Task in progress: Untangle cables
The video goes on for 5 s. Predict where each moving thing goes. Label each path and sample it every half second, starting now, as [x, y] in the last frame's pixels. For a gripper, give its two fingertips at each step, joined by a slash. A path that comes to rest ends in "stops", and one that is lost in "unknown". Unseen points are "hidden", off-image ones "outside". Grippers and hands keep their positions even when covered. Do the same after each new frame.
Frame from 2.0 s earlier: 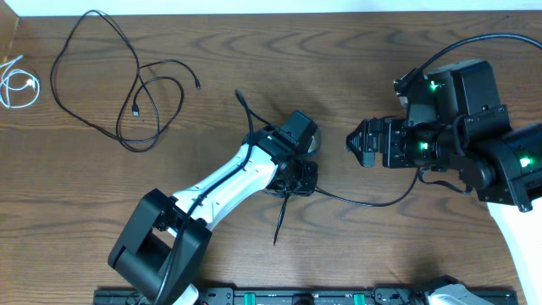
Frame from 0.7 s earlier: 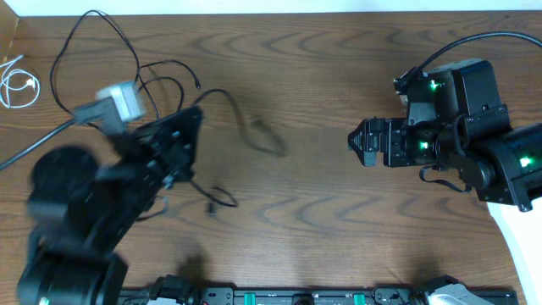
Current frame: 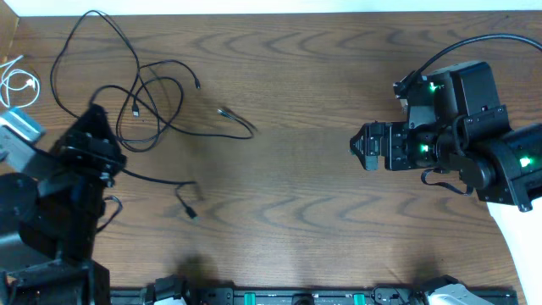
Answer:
short black USB cable: [165, 143] [86, 144] [56, 144] [74, 96] [80, 83] [71, 114] [63, 145] [48, 146] [47, 131] [73, 124] [76, 110]
left gripper: [92, 104]/[99, 106] outside outside [8, 34]/[12, 37] outside outside outside outside outside [0, 73]/[3, 75] [0, 58]/[3, 59]
right gripper: [351, 142]/[351, 148] [352, 144]/[352, 149] [351, 141]/[351, 147] [350, 140]/[350, 146] [349, 142]/[349, 148] [349, 146]/[349, 152] [348, 149]/[348, 155] [346, 151]/[346, 157] [342, 152]/[342, 157] [339, 153]/[339, 159] [338, 155]/[338, 161]

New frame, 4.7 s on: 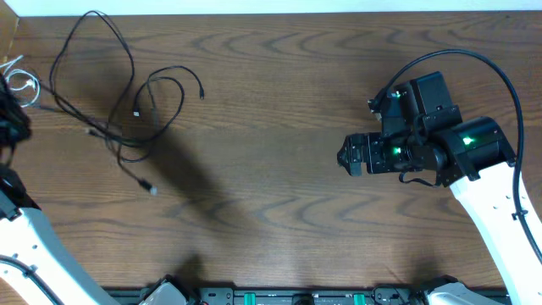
short black USB cable: [83, 121] [72, 103] [50, 90] [49, 94] [63, 69] [87, 75] [22, 117] [44, 173] [49, 198] [42, 207] [44, 205]
left gripper: [0, 73]/[3, 75] [0, 47]/[3, 49] outside outside outside [3, 29]/[6, 34] outside outside outside outside [12, 159]/[17, 169]

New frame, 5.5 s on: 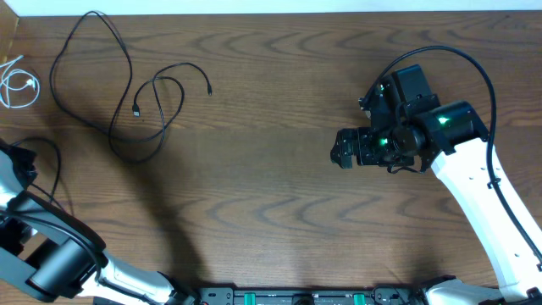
short black USB cable: [46, 205] [49, 205] [56, 205] [59, 205] [59, 205] [61, 208] stops
left gripper: [31, 156]/[32, 175] [68, 163]/[66, 185] [28, 117]/[31, 127] [8, 131]/[11, 139] [12, 165]/[14, 174] [44, 188]/[44, 198] [49, 191]/[49, 203] [39, 158]/[36, 180] [36, 135]/[34, 198] [86, 173]/[83, 228] [122, 212]/[122, 265]

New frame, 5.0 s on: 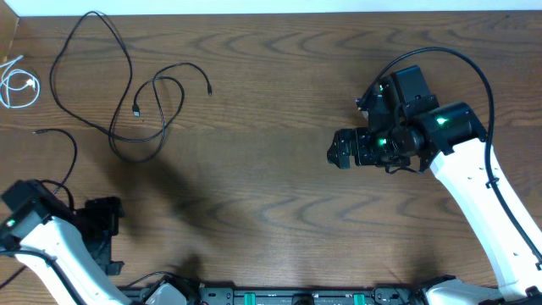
short black USB cable: [64, 208] [64, 208] [64, 208] [66, 201] [67, 192] [61, 174] [61, 155] [62, 154] [51, 169] [36, 180] [36, 197]
left gripper: [122, 212]/[122, 265] [139, 227]/[135, 274] [142, 236]/[135, 274] [140, 234]/[135, 258] [132, 227]/[131, 238] [113, 198]/[115, 205] [102, 149]/[108, 151] [69, 140]/[76, 142] [34, 158]/[41, 160] outside outside
right gripper: [328, 152]/[328, 158] [327, 152]/[327, 158] [326, 150]/[326, 156] [326, 150]/[326, 156] [326, 149]/[326, 155] [326, 149]/[326, 155] [326, 149]/[326, 155] [326, 149]/[326, 155] [326, 148]/[326, 154] [327, 144]/[327, 150] [325, 141]/[325, 147]

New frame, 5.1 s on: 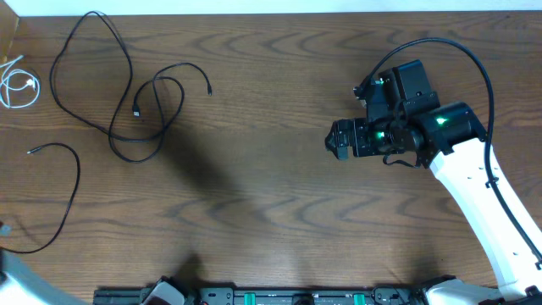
short black USB cable: [36, 202] [38, 193] [42, 186] [46, 187] [47, 188] [47, 188] [47, 188] [45, 186] [39, 181] [38, 180] [42, 181]
left gripper: outside outside [19, 141]/[21, 147] [30, 149]/[30, 162] [40, 148]/[39, 169] [64, 153]/[60, 174] [79, 170]/[80, 185] [59, 165]/[57, 173] [28, 138]/[26, 145] [21, 145]/[19, 152] [56, 146]/[41, 163]

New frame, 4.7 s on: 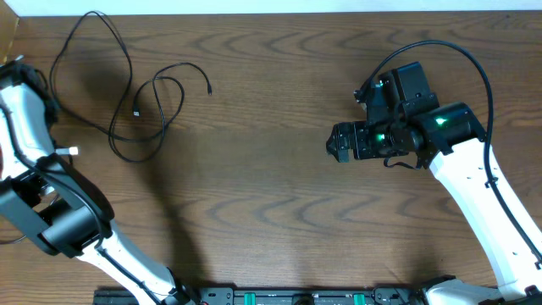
left gripper: [34, 144]/[32, 151] [68, 147]/[46, 169] [86, 145]/[58, 181] [111, 124]/[88, 165] [182, 114]/[144, 141] [197, 141]/[183, 159] [202, 186]/[203, 195] [195, 229]/[199, 234] stops
right gripper: [327, 143]/[327, 149] [327, 145]/[327, 151] [327, 146]/[327, 152] [327, 143]/[327, 148] [327, 142]/[327, 148] [355, 166]/[355, 173] [381, 188]/[381, 196] [393, 201]/[393, 208] [393, 199]/[393, 207] stops

